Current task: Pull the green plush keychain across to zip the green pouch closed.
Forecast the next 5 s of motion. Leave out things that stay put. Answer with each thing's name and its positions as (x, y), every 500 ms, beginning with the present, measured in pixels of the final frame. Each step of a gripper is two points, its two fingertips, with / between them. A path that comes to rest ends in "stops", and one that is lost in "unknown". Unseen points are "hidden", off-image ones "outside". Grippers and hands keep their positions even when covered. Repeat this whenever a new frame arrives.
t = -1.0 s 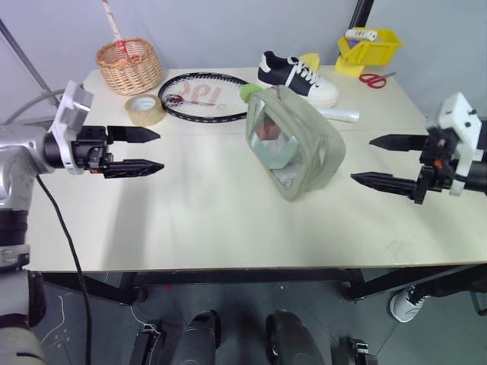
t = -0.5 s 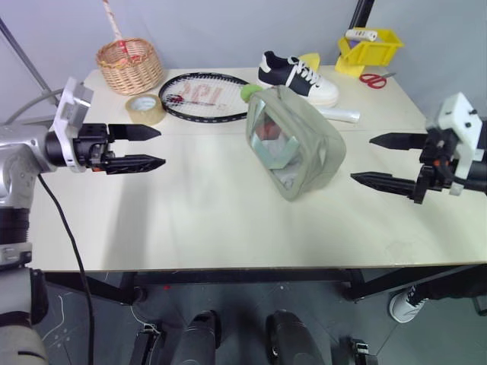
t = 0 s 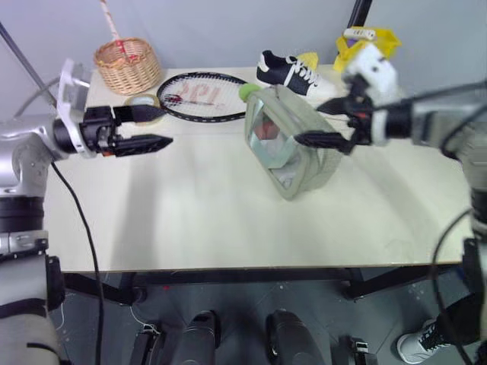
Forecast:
green zippered pouch with clear window: (294, 142) (294, 141) (261, 161) (247, 189) stops
green plush keychain: (252, 94) (252, 90) (188, 121) (165, 187) (165, 193) (166, 193) (167, 190) (175, 151) (206, 148) (218, 158) (218, 160)
left gripper: (167, 112)/(173, 140) (162, 102)/(170, 129) (169, 136)/(177, 164) (170, 135)/(176, 165) (170, 138)/(175, 169) (170, 157)/(170, 188) (164, 183)/(166, 205) (169, 154)/(170, 162) (189, 147)/(191, 161) (176, 145)/(178, 177) (186, 179)/(189, 183)
right gripper: (315, 109)/(294, 138) (277, 103)/(268, 125) (257, 135)/(250, 149) (248, 170)/(241, 186) (263, 148)/(265, 182) (288, 169)/(285, 185) (293, 173)/(289, 184) stops

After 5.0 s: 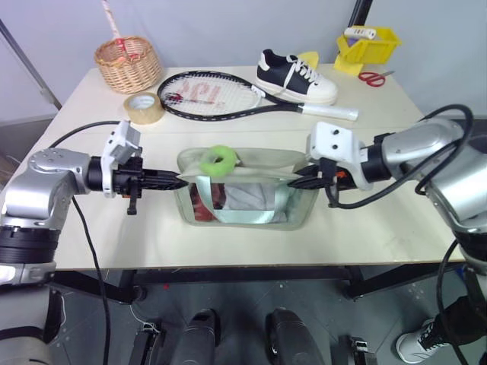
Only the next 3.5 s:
green zippered pouch with clear window: (247, 188) (250, 189) (250, 189) (252, 187) (258, 192) (253, 195) stops
green plush keychain: (218, 160) (222, 162) (224, 157) (343, 143) (356, 186) hidden hidden (329, 208)
left gripper: (186, 179)/(189, 183) (189, 179)/(193, 182) (189, 179)/(193, 182) (189, 180)/(193, 184) (191, 182)/(194, 186) (189, 182)/(192, 186) (183, 166)/(186, 185) (169, 148)/(172, 179)
right gripper: (293, 173)/(287, 185) (260, 116)/(255, 156) (224, 153)/(218, 165) (339, 142)/(338, 148) (355, 186)/(353, 190) (326, 206)/(326, 211) (337, 181)/(330, 203) (342, 166)/(333, 205)

